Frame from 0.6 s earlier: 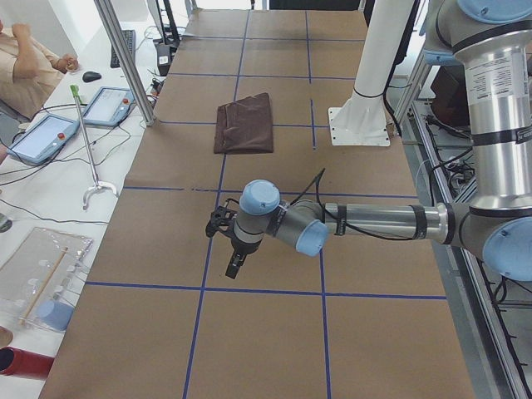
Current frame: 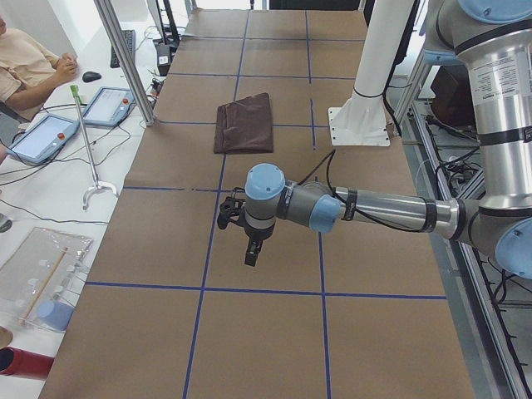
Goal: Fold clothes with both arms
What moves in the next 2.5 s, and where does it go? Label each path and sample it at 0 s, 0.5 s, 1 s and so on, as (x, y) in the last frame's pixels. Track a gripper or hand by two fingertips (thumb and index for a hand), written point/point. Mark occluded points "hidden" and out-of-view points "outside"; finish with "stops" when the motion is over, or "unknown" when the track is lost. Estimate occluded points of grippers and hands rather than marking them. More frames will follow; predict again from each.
human hand on the left: (66, 59)/(76, 61) (65, 59)/(75, 60) (63, 58)/(72, 58) (43, 48)/(49, 46) (23, 37)/(26, 33) (3, 27)/(4, 22)
robot's left gripper: (252, 262)/(260, 236) (234, 257)/(243, 231) (213, 262)/(222, 236) (212, 266)/(219, 239) (218, 270)/(223, 243) (216, 276)/(221, 248)

